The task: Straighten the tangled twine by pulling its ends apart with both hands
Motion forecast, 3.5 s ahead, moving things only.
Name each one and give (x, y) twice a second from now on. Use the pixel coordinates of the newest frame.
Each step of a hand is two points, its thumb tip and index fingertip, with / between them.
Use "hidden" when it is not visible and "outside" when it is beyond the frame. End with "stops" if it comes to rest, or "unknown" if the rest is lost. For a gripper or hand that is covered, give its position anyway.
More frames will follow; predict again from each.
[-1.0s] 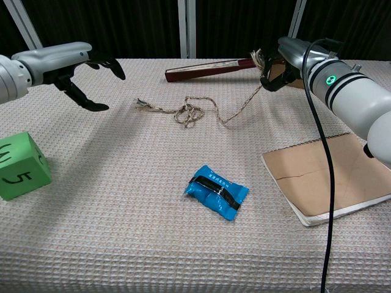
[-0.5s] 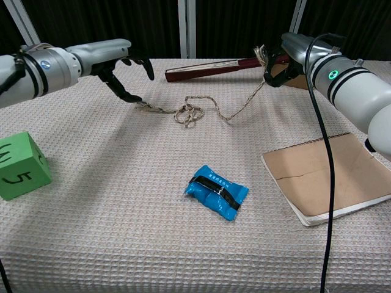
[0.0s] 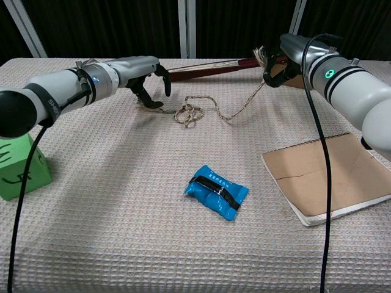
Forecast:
beige twine: (206, 103) (206, 103) (206, 104) (207, 102) (212, 101) (211, 107) (211, 105) (212, 119)
left robot hand: (162, 104)/(168, 95) (155, 110)/(158, 104) (152, 110)/(152, 105) (142, 105)/(141, 102) (106, 93)/(106, 89) (46, 98)/(45, 94) (29, 100)/(28, 96) (33, 111)/(39, 94)
right robot hand: (265, 75)/(267, 71) (264, 78)/(266, 74) (265, 80)/(268, 77) (276, 77)/(278, 73) (302, 65)/(304, 61) outside outside (385, 114)/(387, 81)

